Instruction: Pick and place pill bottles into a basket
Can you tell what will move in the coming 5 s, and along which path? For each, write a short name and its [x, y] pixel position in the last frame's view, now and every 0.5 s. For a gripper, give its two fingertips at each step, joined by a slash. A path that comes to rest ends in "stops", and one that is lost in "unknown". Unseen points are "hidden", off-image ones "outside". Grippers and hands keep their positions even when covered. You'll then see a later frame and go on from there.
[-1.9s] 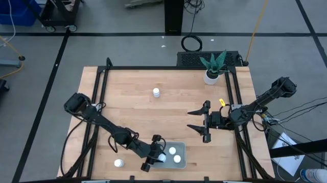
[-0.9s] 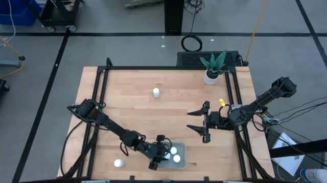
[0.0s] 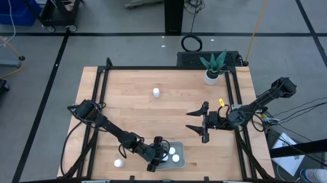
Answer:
robot's left gripper: [168, 154]/[166, 162] [169, 152]/[167, 163] [163, 140]/[160, 152] [145, 119]/[145, 130] [130, 103]/[131, 113] [128, 104]/[127, 114] stops
robot's right gripper: [186, 125]/[186, 114] [186, 125]/[186, 114] [186, 125]/[186, 114] [184, 126]/[185, 115] [184, 125]/[184, 115] [179, 122]/[180, 112] [161, 113]/[164, 104] [159, 92]/[163, 83] [153, 88]/[158, 79] [152, 88]/[157, 80] [151, 93]/[155, 85]

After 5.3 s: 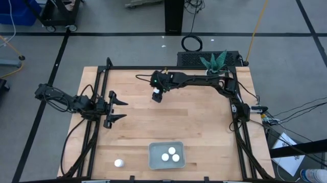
white pill bottle: [156, 93] [156, 93] [156, 93] [156, 93] [156, 92] [156, 92] [155, 91] [156, 87] [161, 91] [167, 110] [168, 128]
robot's right gripper: [154, 95]/[158, 86] [154, 94]/[158, 86] [153, 95]/[157, 87] [153, 94]/[157, 87] [154, 93]/[157, 87] [155, 93]/[157, 89] [153, 92]/[155, 88] [152, 88]/[154, 84] [159, 89]/[161, 84] [171, 113]/[171, 107] [168, 136]/[168, 129]

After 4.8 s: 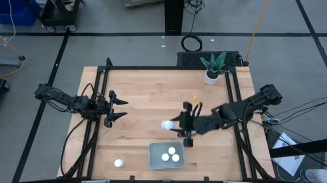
white pill bottle: [168, 125] [168, 133] [167, 142] [166, 147] [161, 149] [160, 149] hidden hidden hidden hidden hidden
robot's right gripper: [170, 129]/[170, 122] [168, 138]/[168, 132] [170, 147]/[169, 141] [168, 149]/[167, 143] [162, 155]/[161, 149] [160, 153]/[159, 146] [159, 153]/[158, 147] [161, 150]/[161, 145] [163, 149]/[163, 144] [162, 150]/[162, 144] [161, 152]/[161, 145]

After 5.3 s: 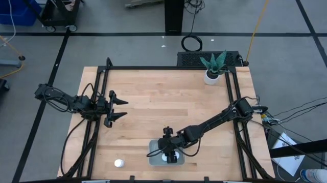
robot's left gripper: [129, 103]/[127, 113] [129, 103]/[127, 113] [129, 110]/[125, 119] [131, 124]/[126, 132] [126, 136]/[123, 145] [125, 150]/[125, 160] [121, 159]/[125, 167] [117, 156]/[123, 163] stops
robot's right gripper: [162, 152]/[161, 145] [161, 151]/[160, 144] [160, 140]/[161, 131] [161, 134]/[163, 126] [167, 129]/[169, 121] [186, 116]/[188, 108] [192, 118]/[192, 110] [190, 120]/[190, 112] stops

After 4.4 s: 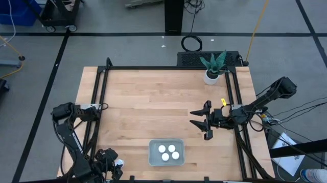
white pill bottle: [119, 163] [119, 163] [119, 163] [120, 163] [124, 161] [128, 155] [123, 148] [128, 150] [137, 153] [148, 150] [151, 144]
robot's left gripper: [116, 158]/[122, 165] [116, 157]/[122, 164] [116, 159]/[122, 166] [117, 160]/[122, 166] [121, 159]/[124, 163] [128, 153]/[130, 158] [119, 145]/[120, 152] [119, 137]/[120, 145] [135, 152]/[134, 161] [146, 143]/[145, 151] [151, 139]/[151, 146]

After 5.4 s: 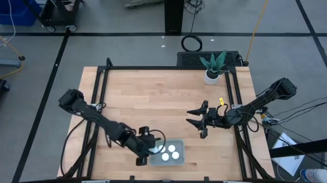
white pill bottle: [153, 149] hidden hidden hidden hidden [157, 157] stops
robot's left gripper: [154, 145]/[154, 152] [156, 151]/[155, 157] [157, 152]/[157, 158] [158, 153]/[158, 159] [158, 152]/[158, 160] [159, 146]/[158, 155] [142, 138]/[141, 147] [138, 137]/[134, 146] [134, 122]/[131, 129] [133, 111]/[132, 118] [132, 108]/[130, 115]
robot's right gripper: [186, 119]/[187, 112] [186, 119]/[187, 112] [186, 119]/[187, 112] [186, 119]/[187, 112] [186, 119]/[187, 112] [187, 116]/[188, 109] [185, 123]/[186, 115] [184, 127]/[184, 120] [176, 124]/[177, 117] [191, 114]/[191, 108] [196, 114]/[196, 108]

